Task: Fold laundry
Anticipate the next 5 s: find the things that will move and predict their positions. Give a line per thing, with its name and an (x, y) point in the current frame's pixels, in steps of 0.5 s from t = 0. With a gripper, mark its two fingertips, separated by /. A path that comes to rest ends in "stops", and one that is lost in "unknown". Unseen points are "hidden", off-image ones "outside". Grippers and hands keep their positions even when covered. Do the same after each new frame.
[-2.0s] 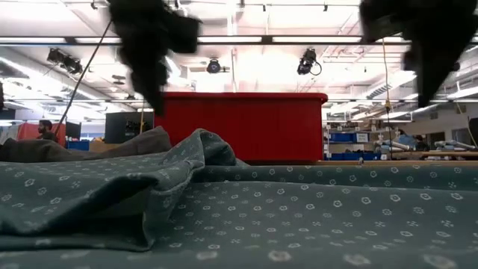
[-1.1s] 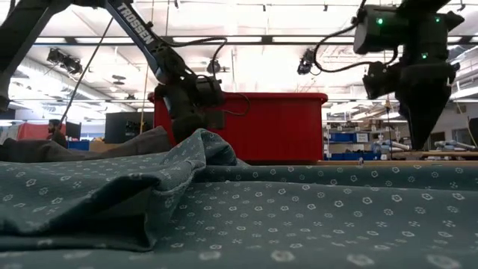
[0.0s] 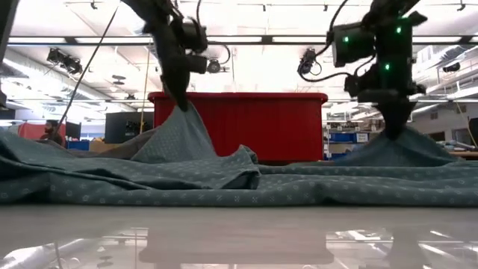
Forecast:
teal patterned garment: (233, 170) (234, 165) (226, 166) (224, 170) (223, 174) (223, 175) (223, 175) (222, 173) (221, 169) (224, 168) (228, 169)
robot's left gripper: (186, 111)/(186, 111) (161, 85)/(161, 85) (137, 57)/(137, 57) (93, 33)/(93, 33) (80, 51)/(76, 36) (94, 60)/(89, 43) (123, 107)/(121, 93) (116, 62)/(114, 46) (126, 62)/(125, 47) (85, 77)/(74, 39) (73, 152)/(73, 123)
robot's right gripper: (396, 139)/(396, 138) (472, 128)/(472, 128) outside outside outside (373, 94)/(373, 112) (203, 111)/(208, 126) (163, 152)/(170, 160) (189, 150)/(189, 150) (220, 93)/(220, 93) (240, 92)/(240, 92)

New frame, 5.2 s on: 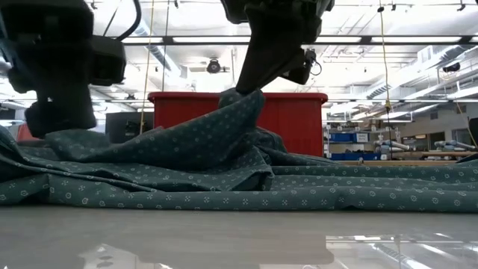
teal patterned garment: (229, 169) (229, 169) (203, 133) (197, 130) (193, 130) (193, 134) (209, 154) (225, 168) (232, 174) (243, 176) (309, 174)
robot's left gripper: (87, 154)/(88, 125) (88, 144)/(88, 142) outside outside outside outside (64, 91)/(64, 91) (121, 133)/(122, 131) (65, 124)/(74, 108) (80, 184)/(91, 174) (230, 185)/(235, 182)
robot's right gripper: (246, 92)/(246, 92) (245, 92)/(245, 92) (279, 69)/(279, 69) (280, 67)/(280, 67) (296, 85)/(296, 85) (299, 106)/(299, 106) (262, 122)/(262, 122) (274, 165)/(276, 166) (271, 141)/(286, 145) (392, 170)/(393, 164) outside

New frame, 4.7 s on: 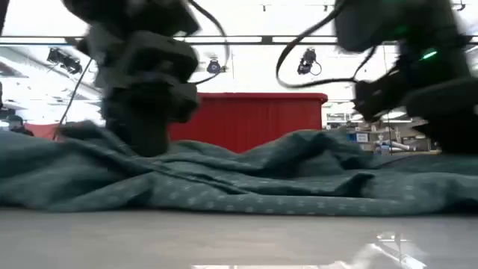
teal patterned garment: (250, 178) (348, 172) (367, 172) (367, 172) (368, 174) (371, 178) (373, 183) (375, 187) (374, 193) (372, 197) (372, 197)
robot's left gripper: (146, 203)/(156, 194) (263, 179)/(267, 178) (249, 135)/(252, 134) (257, 114)/(258, 105) (238, 139)/(236, 126) (213, 85)/(215, 64) outside outside outside outside (230, 96)/(241, 78)
robot's right gripper: outside outside (334, 170)/(360, 175) (438, 135)/(457, 134) outside outside outside outside outside outside (414, 95)/(417, 127)

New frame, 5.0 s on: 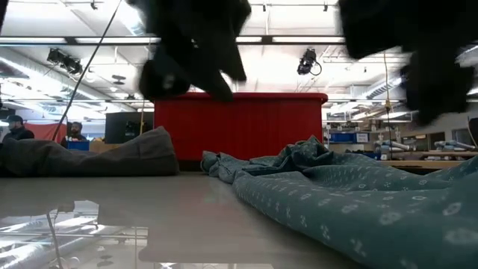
teal patterned garment: (372, 197) (373, 194) (375, 200) (380, 199) (384, 197) (384, 197) (379, 192) (375, 185) stops
robot's left gripper: (230, 96)/(241, 78) (231, 142)/(237, 138) (221, 169)/(226, 165) (234, 183)/(239, 179) (236, 158)/(241, 153) (215, 158)/(220, 155) (212, 174)/(214, 175) (224, 145)/(225, 145) (285, 87)/(287, 84) (339, 28)/outside (360, 16)/outside
robot's right gripper: (414, 95)/(417, 127) (295, 136)/(303, 141) (299, 133)/(306, 144) (330, 113)/(336, 129) (360, 129)/(368, 138) (390, 154)/(398, 163) (373, 160)/(384, 168) (394, 154)/(404, 166) (474, 77)/(450, 112) outside outside

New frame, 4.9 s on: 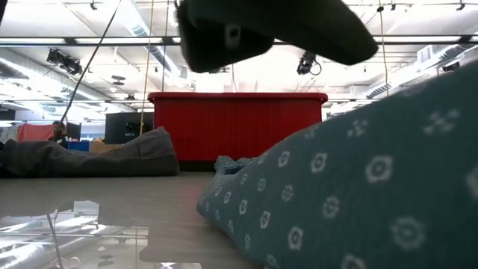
teal patterned garment: (375, 183) (385, 183) stops
robot's left gripper: (355, 37)/outside outside outside (294, 95)/(297, 85) (282, 121)/(280, 116) (266, 126)/(267, 121) (263, 117)/(263, 110) (264, 124)/(262, 118) (254, 163)/(254, 159) (246, 69)/(243, 58) (281, 41)/(255, 1)
robot's right gripper: outside outside outside (381, 65)/(392, 86) (330, 135)/(347, 140) (317, 145)/(319, 146) (320, 149)/(322, 156) (311, 107)/(328, 138) (336, 119)/(351, 140) (457, 46)/(423, 91) outside

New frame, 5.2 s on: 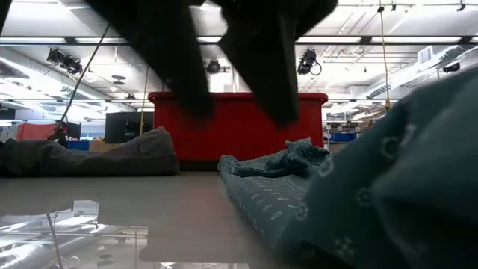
teal patterned garment: (386, 184) (392, 166) (388, 183) (364, 126) (331, 126) (281, 149) (248, 154) (248, 155) (261, 157) (324, 162) (362, 164)
robot's left gripper: (283, 108)/(201, 101) (412, 107)/(394, 121) (427, 259)/(427, 262) outside (259, 37)/(259, 37) (215, 143)/(216, 143) (226, 125)/(231, 124) (218, 94)/(220, 90) (249, 149)/(252, 143) (321, 132)/(332, 121) (252, 75)/(258, 69)
robot's right gripper: outside outside outside outside (389, 43)/(389, 43) (304, 129)/(304, 131) (287, 125)/(297, 139) (306, 116)/(314, 130) (347, 117)/(352, 131) outside/(460, 85) outside

